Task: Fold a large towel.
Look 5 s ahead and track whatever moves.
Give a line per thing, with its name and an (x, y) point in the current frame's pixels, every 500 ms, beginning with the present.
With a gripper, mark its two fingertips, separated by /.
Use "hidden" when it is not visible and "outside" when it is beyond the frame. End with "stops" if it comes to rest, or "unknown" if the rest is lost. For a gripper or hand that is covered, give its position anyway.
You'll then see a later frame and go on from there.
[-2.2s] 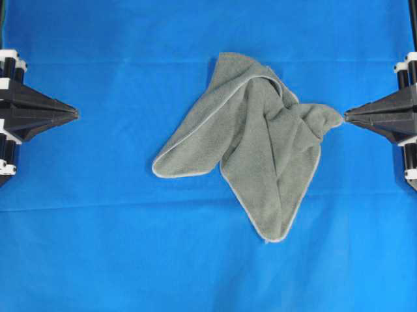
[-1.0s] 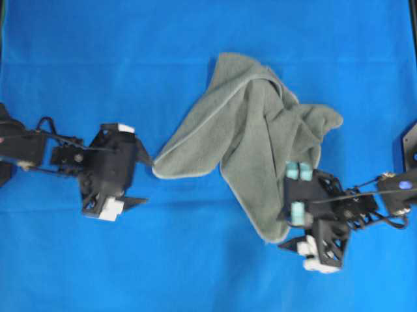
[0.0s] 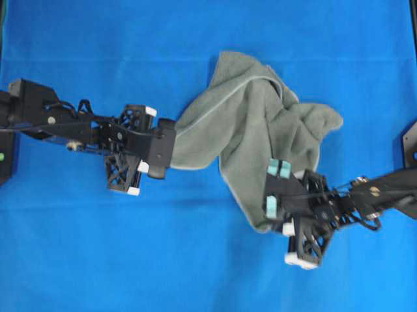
grey towel: (252, 137) (236, 141) (224, 99) (213, 44) (213, 97) (221, 202) (229, 176) (237, 150) (242, 138) (241, 150) (240, 161)
robot's left gripper: (163, 157)/(162, 163) (154, 127)/(153, 134) (98, 1)/(100, 11) outside outside outside (78, 14)/(82, 18) outside (127, 138)/(129, 144) (134, 211)/(135, 217) (133, 223)/(133, 229)
robot's right gripper: (273, 237)/(275, 224) (286, 221)/(284, 204) (359, 2)/outside outside outside (410, 98)/(408, 73) (396, 5)/outside outside (356, 109)/(365, 99) (357, 184)/(362, 172) (358, 197)/(363, 185)

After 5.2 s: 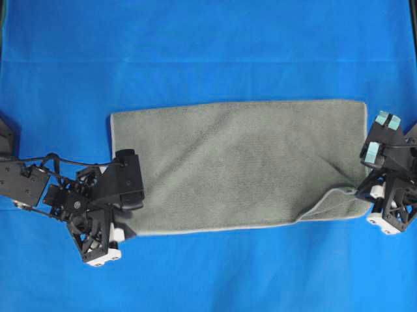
grey towel: (239, 166) (239, 166) (239, 166) (239, 166) (239, 164) (235, 149) (222, 113) (234, 115) (266, 128) (336, 133) (322, 145)
robot's left gripper: (133, 216)/(136, 237) (146, 174)/(147, 215) (132, 94)/(143, 128) (130, 98)/(141, 129) (127, 116)/(129, 120) (121, 104)/(123, 109) (115, 106)/(116, 113) (157, 204)/(155, 212) (285, 262)/(285, 271) (384, 295)/(385, 304) (264, 282)/(265, 289)
robot's right gripper: (355, 200)/(360, 187) (357, 174)/(375, 134) (347, 110)/(375, 77) (328, 112)/(348, 82) (329, 106)/(336, 96) (333, 83)/(341, 72) (336, 84)/(343, 69) outside outside outside (259, 15)/(267, 4)

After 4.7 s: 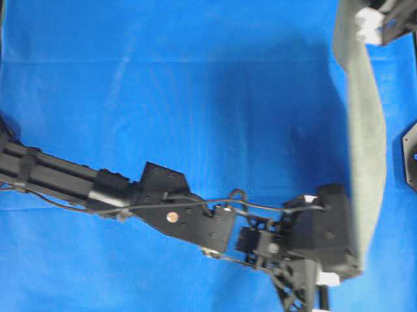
grey towel: (364, 133) (301, 151) (250, 163) (241, 150) (240, 150) (240, 150) (240, 150) (241, 147) (242, 136) (243, 125) (240, 150)
robot's left gripper: (363, 290)/(364, 298) (218, 280)/(220, 286) (186, 266)/(188, 282) (186, 252)/(188, 289) (191, 164)/(189, 206) (171, 19)/(184, 56) outside/(210, 26) (203, 9)/(219, 30) (208, 24)/(211, 29) outside (196, 60)/(198, 66)
robot's right gripper: outside (224, 26)/(232, 15) (206, 26)/(213, 14) (205, 27)/outside (246, 46)/outside (307, 42)/(330, 3) (295, 46)/(318, 17) (283, 54)/(303, 27) (287, 42)/(293, 33) (301, 8)/outside (303, 73)/(310, 59)

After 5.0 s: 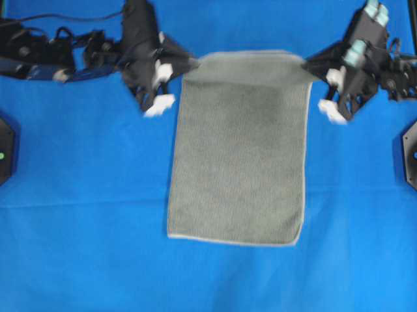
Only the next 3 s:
grey towel: (240, 150) (238, 177) (237, 183) stops
robot's left gripper: (196, 60)/(198, 66) (181, 189)/(180, 196) (177, 227)/(175, 234) (182, 214)/(173, 249) (167, 205)/(154, 248) (108, 152)/(95, 200) (65, 121)/(57, 164)
robot's right gripper: (303, 73)/(310, 59) (293, 181)/(295, 167) (278, 219)/(279, 205) (270, 239)/(272, 200) (284, 250)/(282, 203) (344, 192)/(340, 138) (374, 134)/(380, 90)

